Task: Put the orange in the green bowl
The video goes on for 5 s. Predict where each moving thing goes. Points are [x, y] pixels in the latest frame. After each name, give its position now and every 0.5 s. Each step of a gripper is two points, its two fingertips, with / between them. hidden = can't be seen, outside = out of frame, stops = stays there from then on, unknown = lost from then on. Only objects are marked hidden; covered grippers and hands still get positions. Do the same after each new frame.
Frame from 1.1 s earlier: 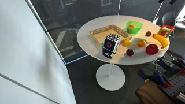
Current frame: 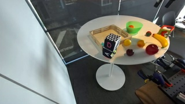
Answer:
gripper: [166, 8]/[155, 8] [159, 16]/[150, 17] [159, 21]/[150, 24] [159, 21]/[150, 24] [156, 28]/[148, 31] [150, 33]/[142, 37] [146, 36]/[138, 40] [144, 37]/[137, 41] [144, 39]/[137, 43] [141, 42]/[136, 45] [142, 42]/[137, 45]

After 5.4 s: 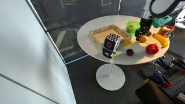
orange fruit: [143, 39] [141, 33] [142, 27] [141, 25] [139, 27] [138, 28] stops
gripper: [142, 38]/[137, 41] [141, 32]/[136, 34] [142, 26]/[137, 28] [142, 23]/[136, 25] [141, 21]/[135, 22] [142, 20]/[133, 22] [141, 24]/[132, 26] [144, 23]/[135, 26] [151, 22]/[141, 25] [155, 20]/[145, 23] [156, 17]/[146, 20]

